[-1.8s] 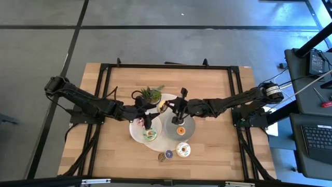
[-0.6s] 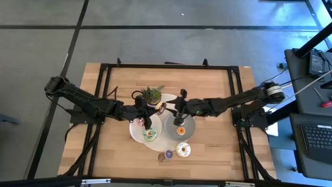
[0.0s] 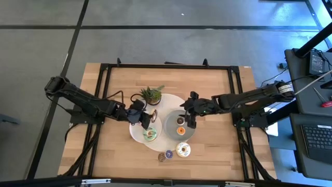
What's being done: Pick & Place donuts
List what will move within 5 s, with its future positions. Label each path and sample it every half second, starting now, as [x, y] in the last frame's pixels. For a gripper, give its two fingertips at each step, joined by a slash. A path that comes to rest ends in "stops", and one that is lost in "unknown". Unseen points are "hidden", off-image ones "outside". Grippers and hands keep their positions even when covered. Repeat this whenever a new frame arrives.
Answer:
chocolate iced donut: [154, 116] [155, 120] [155, 124] [156, 123] [156, 123] [156, 123] [155, 124] [154, 124] stops
robot's left gripper: [151, 116]/[152, 116] [153, 123]/[153, 123] [154, 124]/[154, 125] [154, 122]/[155, 122] [154, 122]/[155, 122] [154, 123]/[154, 123] [153, 124]/[155, 124] [151, 123]/[153, 124] [147, 124]/[150, 125] stops

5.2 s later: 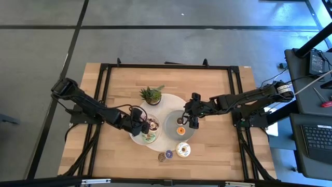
robot's left gripper: [145, 123]/[149, 125] [144, 122]/[149, 123] [145, 117]/[150, 119] [146, 114]/[150, 117] [145, 104]/[149, 108] stops
robot's right gripper: [183, 116]/[184, 108] [183, 116]/[184, 108] [183, 116]/[184, 108] [183, 117]/[184, 108] [174, 137]/[171, 129] [172, 153]/[167, 145] [170, 154]/[166, 147] [170, 155]/[167, 151] [169, 153]/[168, 152] [175, 136]/[175, 135] [188, 122]/[188, 121]

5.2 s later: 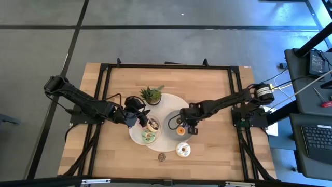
robot's right gripper: [188, 123]/[188, 122] [189, 124]/[189, 122] [189, 126]/[189, 120] [177, 131]/[176, 125] [168, 148]/[166, 142] [163, 156]/[161, 150] [162, 156]/[161, 152] [163, 154]/[163, 153] [171, 131]/[171, 130] [173, 126]/[173, 126] [174, 126]/[174, 126]

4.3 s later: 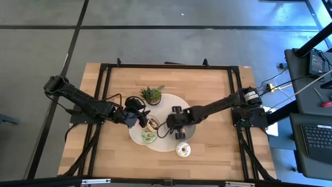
white sprinkled donut: [183, 150] [183, 150] [183, 150] [183, 150] [183, 150] [183, 150] [183, 150] [183, 145] [182, 134] [173, 121] [162, 109]
robot's left gripper: [146, 106]/[150, 111] [146, 106]/[150, 111] [146, 106]/[150, 111] [146, 106]/[150, 111] [146, 106]/[150, 111] [146, 107]/[150, 111] [147, 107]/[150, 111] [147, 107]/[150, 111] [150, 107]/[153, 111] [153, 102]/[157, 107] [153, 103]/[157, 107]
robot's right gripper: [172, 126]/[172, 125] [174, 126]/[174, 126] [174, 127]/[174, 125] [173, 129]/[172, 125] [187, 146]/[187, 142] [188, 150]/[190, 147] [188, 151]/[189, 148] [188, 149]/[188, 149] [189, 138]/[189, 138] [179, 112]/[179, 112] [167, 106]/[167, 106]

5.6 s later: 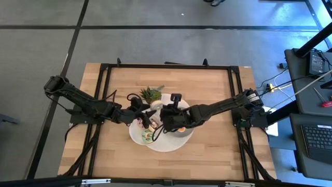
white sprinkled donut: [157, 106] [157, 107] [156, 108] [149, 122] [140, 130] stops
robot's left gripper: [153, 106]/[156, 110] [154, 107]/[156, 109] [154, 108]/[155, 110] [144, 121]/[145, 122] [136, 129]/[137, 130] [136, 131]/[137, 132] [137, 130]/[138, 131] [136, 131]/[138, 133] [135, 131]/[138, 135] [135, 130]/[139, 134] [135, 128]/[140, 134]
robot's right gripper: [164, 106]/[164, 106] [163, 107]/[163, 107] [168, 107]/[169, 101] [181, 108]/[183, 102] stops

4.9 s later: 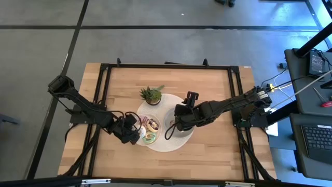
robot's left gripper: [135, 129]/[139, 134] [131, 126]/[137, 131] [129, 123]/[134, 130] [131, 116]/[137, 123] [153, 117]/[153, 126] [151, 110]/[150, 119] [133, 99]/[132, 108] [123, 94]/[122, 103] [125, 95]/[125, 103] [129, 99]/[129, 107] [131, 100]/[131, 108]
robot's right gripper: [180, 110]/[182, 103] [180, 110]/[182, 103] [181, 110]/[183, 103] [190, 116]/[192, 109] [196, 112]/[197, 105] [204, 115]/[203, 109] [211, 111]/[211, 104] [216, 109]/[216, 102] [214, 110]/[214, 104] [212, 112]/[212, 105] [212, 112]/[211, 106]

